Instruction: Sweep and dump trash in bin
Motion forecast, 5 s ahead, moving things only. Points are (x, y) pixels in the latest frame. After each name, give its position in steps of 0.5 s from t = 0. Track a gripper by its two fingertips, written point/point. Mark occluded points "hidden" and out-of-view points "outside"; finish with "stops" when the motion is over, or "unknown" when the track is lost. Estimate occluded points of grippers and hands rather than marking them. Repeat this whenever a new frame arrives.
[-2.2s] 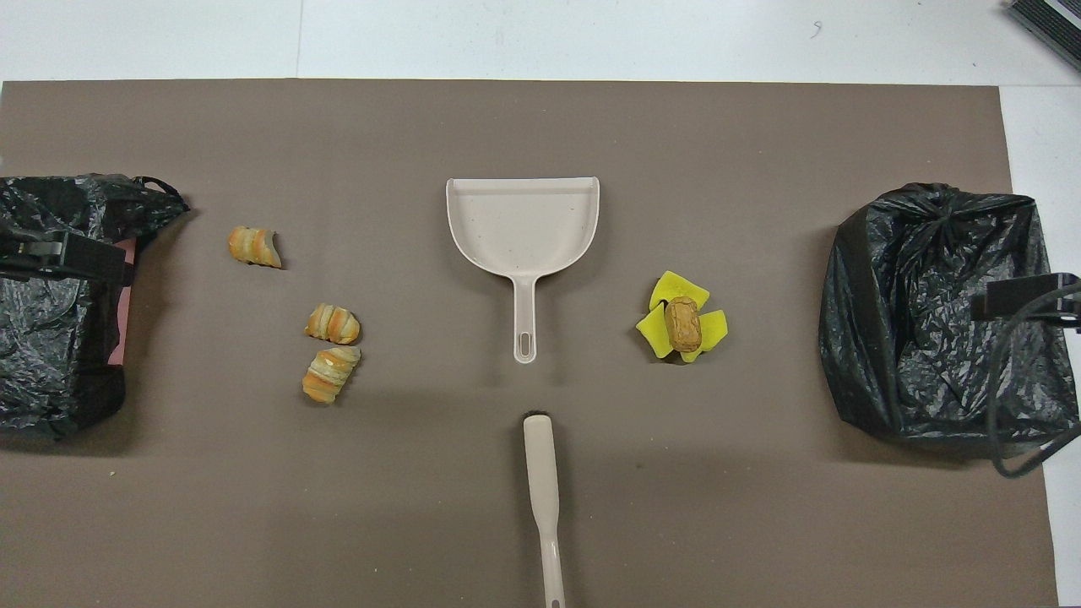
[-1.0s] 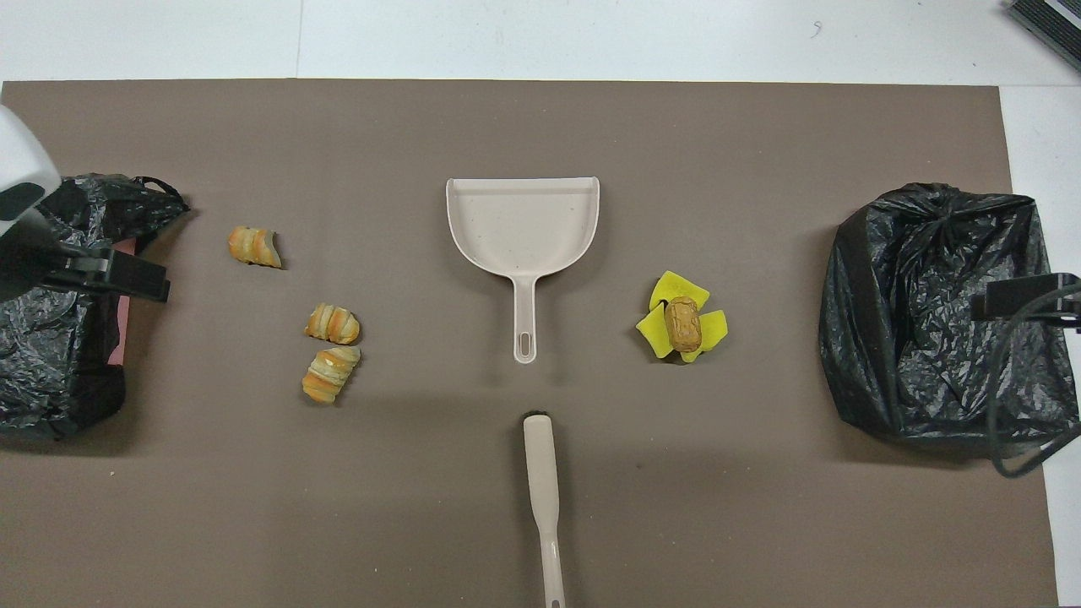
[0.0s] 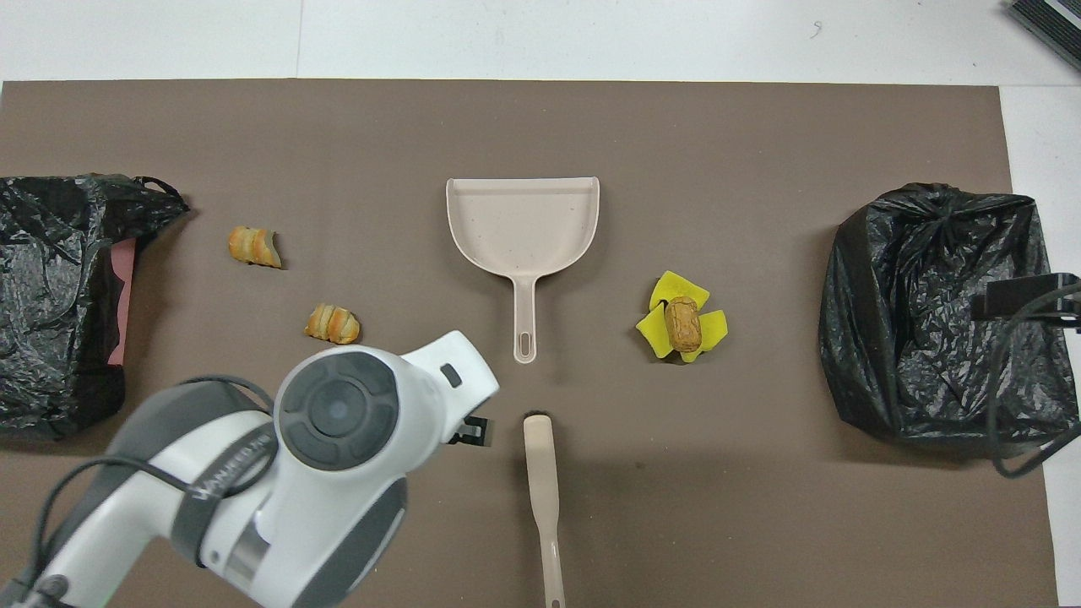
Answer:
beige hand brush: (544, 507) (544, 507) (544, 507) (543, 507) (513, 502) (426, 436) (308, 323) (246, 291) (205, 275) (222, 310) (237, 341)
small striped croissant: (255, 247) (255, 247) (255, 247) (255, 247) (255, 247) (255, 247) (255, 247) hidden (257, 247) (289, 277) (312, 309)
robot's left gripper: (464, 425)/(391, 413) (554, 513)/(488, 502) (584, 548)/(518, 538) (567, 541)/(530, 536) (521, 535)/(504, 535) (440, 454)/(420, 457) (319, 342)/(299, 344) (196, 296)/(177, 294) (184, 290)/(168, 283) (213, 329)/(199, 320) (231, 366)/(216, 358)
robot's right gripper: (1079, 319)/(980, 308) (1079, 319)/(980, 308) (1079, 319)/(980, 308) (1079, 319)/(980, 308) (1079, 319)/(980, 308) (1078, 324)/(979, 313) (921, 333)/(825, 336) (691, 343)/(612, 343) (628, 347)/(555, 346) (577, 337)/(510, 338) (562, 333)/(501, 337)

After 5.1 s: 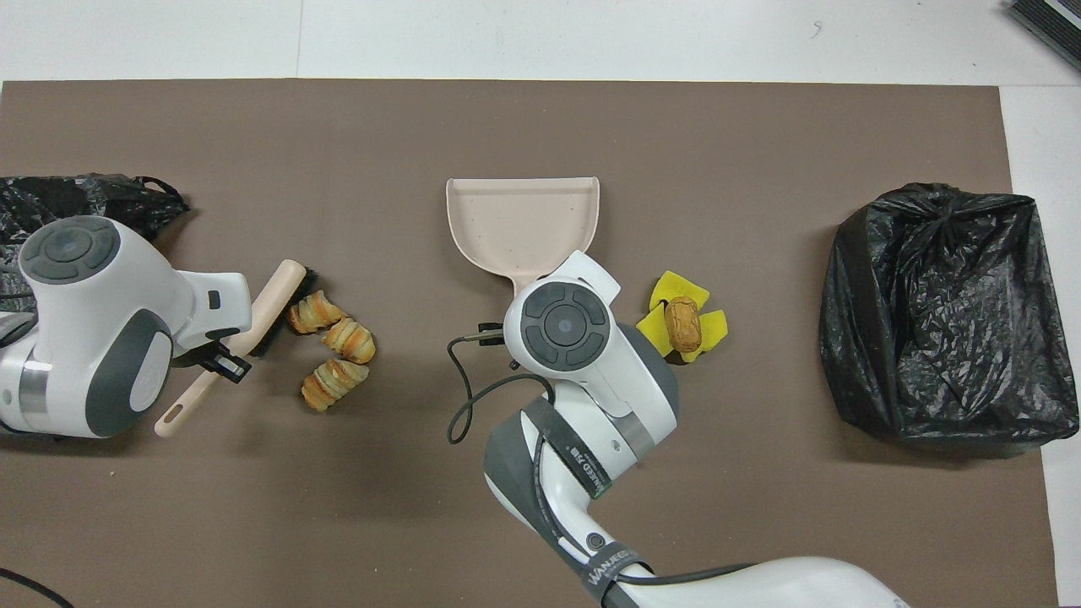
beige dustpan: (524, 240) (524, 240) (514, 232) (501, 237) (487, 299) (474, 355) (468, 368) (468, 368) (488, 340) (572, 290) (738, 271)
beige hand brush: (238, 345) (217, 338) (221, 359) (244, 378) (274, 382) (306, 388) (379, 409) (410, 402) (371, 382) (397, 419) (467, 477)
small striped croissant: (314, 312) (314, 312) (314, 312) (314, 312) (328, 311) (356, 312) (427, 322) (474, 328) (498, 301) (586, 251) (744, 232)
small striped croissant: (348, 339) (348, 339) (348, 339) (348, 339) (355, 340) (375, 343) (434, 361) (472, 374) (493, 347) (574, 299) (730, 281)
larger striped croissant: (333, 383) (333, 383) (333, 383) (333, 383) (336, 382) (356, 385) (417, 404) (454, 418) (471, 391) (544, 342) (701, 326)
robot's left gripper: (228, 367)/(214, 358) (207, 357)/(191, 349) (211, 380)/(193, 376) (249, 401)/(231, 400) (285, 401)/(267, 401) (314, 407)/(296, 407) (387, 426)/(370, 426) (434, 432)/(417, 431) (357, 388)/(339, 390) (404, 436)/(386, 438) (490, 512)/(473, 514)
robot's right gripper: (562, 329)/(503, 333) (556, 316)/(510, 319) (544, 315)/(522, 317) (561, 296)/(543, 309) (580, 325)/(574, 346) (566, 364)/(564, 385) (564, 368)/(560, 389) (564, 369)/(561, 390) (573, 359)/(569, 380) (671, 311)/(663, 334) (868, 301)/(859, 324)

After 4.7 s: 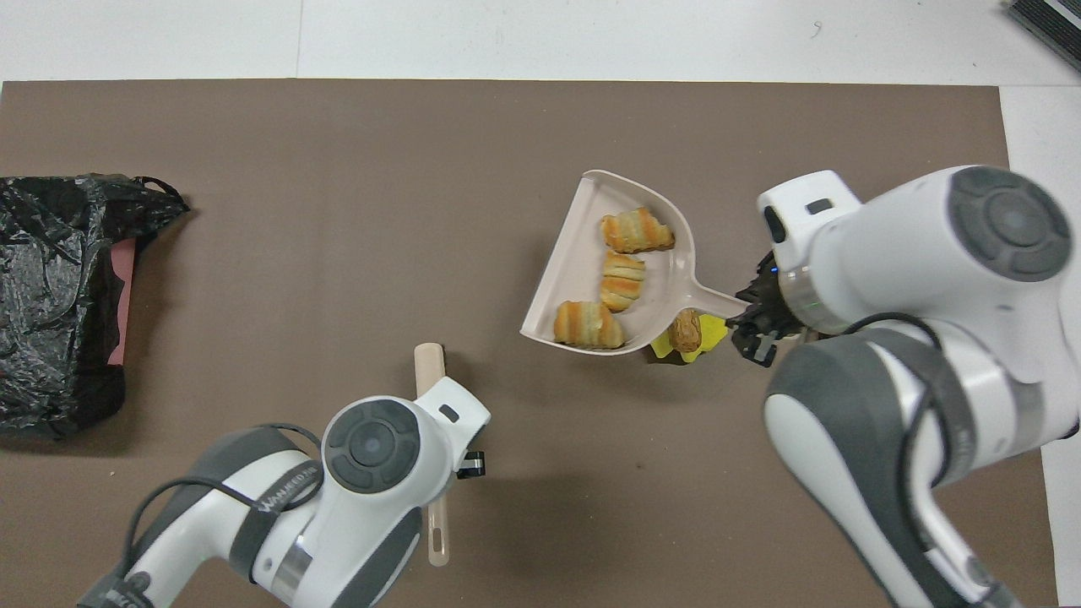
beige dustpan: (622, 270) (810, 272) (919, 305) (1024, 339) (1037, 331) (1060, 330) (1008, 318) (890, 273) (723, 235) (584, 224) (481, 238)
beige hand brush: (434, 449) (488, 495) stops
small striped croissant: (635, 231) (810, 233) (903, 264) (989, 296) (944, 306) (946, 307) hidden hidden hidden (956, 304) (956, 304)
small striped croissant: (622, 280) (797, 282) (905, 313) (1008, 345) (976, 345) (961, 348) hidden (966, 350) hidden (964, 348) (964, 348)
larger striped croissant: (588, 324) (769, 328) (886, 361) (997, 395) (952, 384) (956, 388) hidden (956, 388) stops
robot's left gripper: (444, 467)/(426, 468) (501, 521)/(484, 524) (486, 454)/(433, 466) (409, 344)/(345, 355) (308, 279)/(242, 284) (198, 275)/(115, 270) (154, 287)/(59, 280) stops
robot's right gripper: (742, 300)/(734, 323) (947, 303)/(940, 326) outside outside outside outside outside (1042, 327)/(1023, 354) (805, 319)/(780, 332) (611, 313)/(587, 316) (486, 321)/(464, 320)

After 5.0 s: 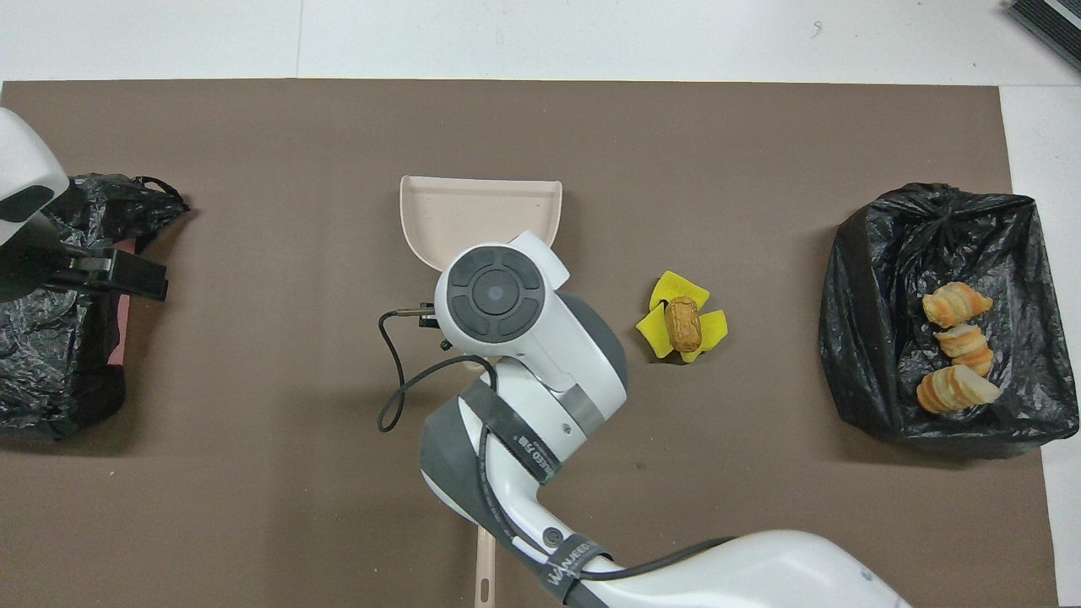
beige dustpan: (481, 238) (483, 214) (485, 219) (486, 225) (486, 225) (486, 225) (486, 225) (483, 222) (462, 205) (426, 188) (403, 223)
robot's left gripper: (155, 287)/(61, 280) (155, 287)/(61, 280) (157, 288)/(63, 281) (217, 276)/(132, 265) (360, 281)/(286, 273) (473, 297)/(408, 291) (501, 297)/(438, 292) (500, 306)/(462, 303) (473, 289)/(453, 287) (379, 272)/(359, 262) (318, 280)/(306, 262)
robot's right gripper: (488, 321)/(465, 320) (487, 296)/(466, 295) (499, 296)/(466, 294) (518, 314)/(445, 311) (525, 478)/(449, 482) (516, 536)/(450, 539) (516, 544)/(461, 546) (501, 558)/(466, 560) (493, 546)/(486, 547) (502, 532)/(495, 532) (515, 531)/(508, 532)

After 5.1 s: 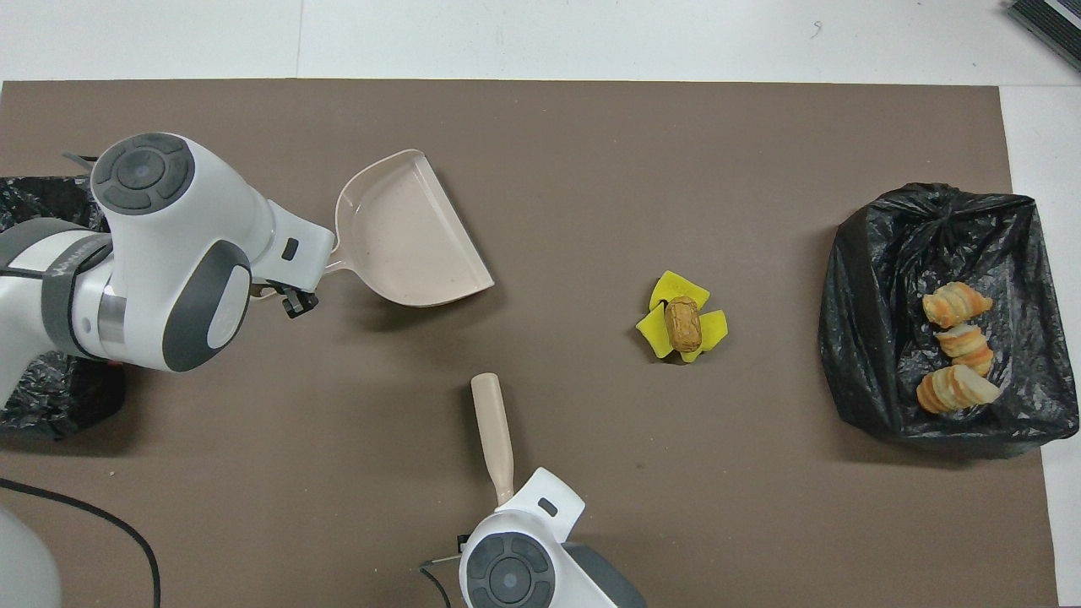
beige dustpan: (399, 236) (359, 276) (357, 293) (369, 298) (374, 301) (375, 302) stops
beige hand brush: (502, 476) (510, 478) (510, 475) (508, 464) (509, 465) (511, 468) (513, 468) (513, 468) (509, 473) (553, 434) (646, 377)
robot's left gripper: (305, 286)/(295, 267) (246, 301)/(243, 281) (246, 312)/(245, 292) (259, 314)/(258, 294) (266, 317)/(266, 297) (268, 319)/(267, 299) (268, 320)/(267, 299) (268, 320)/(268, 299) (268, 320)/(268, 300) (277, 338)/(275, 302) (283, 335)/(282, 307)
robot's right gripper: (517, 532)/(509, 533) (529, 532)/(500, 536) (523, 532)/(502, 535) (518, 515)/(512, 516) (518, 521)/(500, 522) (525, 520)/(490, 523) (524, 510)/(487, 513) (524, 508)/(493, 511) (520, 514)/(503, 516) (551, 491)/(533, 493) (676, 410)/(657, 414)

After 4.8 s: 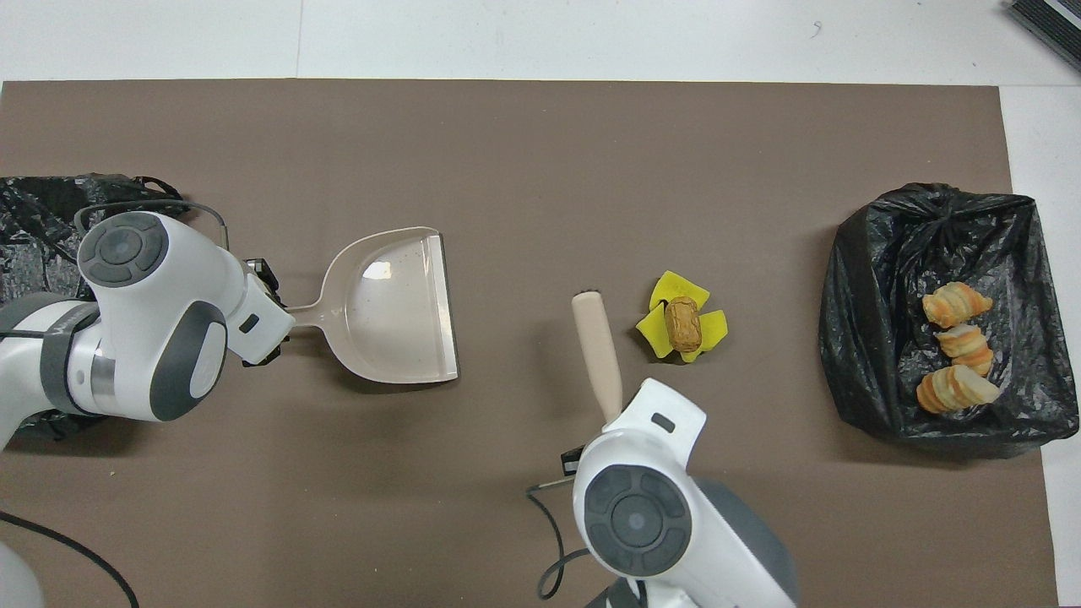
beige dustpan: (380, 307) (380, 312) (409, 316) (463, 333) (504, 348) (499, 342) (457, 315) (361, 263) (205, 262) (58, 288) (8, 277)
beige hand brush: (610, 399) (722, 334) (744, 344) (698, 366) (610, 394) (580, 400) (614, 432) (566, 512) (539, 510) stops
brown bread roll: (682, 324) (682, 324) (682, 324) (633, 336) (548, 357) (504, 365) (471, 336) (378, 285) (218, 287) (56, 313) hidden
yellow sponge piece: (677, 291) (677, 291) (677, 291) (629, 300) (551, 315) (515, 314) (475, 284) (381, 230) (227, 227) (73, 249) hidden
yellow sponge piece: (655, 331) (655, 331) (655, 331) (606, 339) (521, 358) (478, 360) (434, 335) (337, 287) (180, 286) (33, 304) hidden
yellow sponge piece: (706, 334) (706, 334) (706, 334) (651, 349) (561, 376) (525, 382) (490, 362) (400, 318) (238, 320) (70, 355) hidden
robot's left gripper: (278, 334)/(277, 307) (286, 332)/(285, 308) (299, 332)/(298, 311) (388, 365)/(384, 344) (416, 379)/(411, 358) (414, 367)/(411, 346) (367, 341)/(364, 320) (256, 294)/(252, 271) (94, 281)/(92, 257) outside outside
robot's right gripper: (633, 439)/(614, 442) (750, 368)/(731, 374) (797, 374)/(779, 379) (720, 403)/(704, 408) (629, 435)/(613, 439) (592, 443)/(575, 446) (642, 472)/(622, 475) (581, 558)/(561, 560) (551, 558)/(533, 559) (543, 551)/(526, 553) (556, 539)/(502, 546)

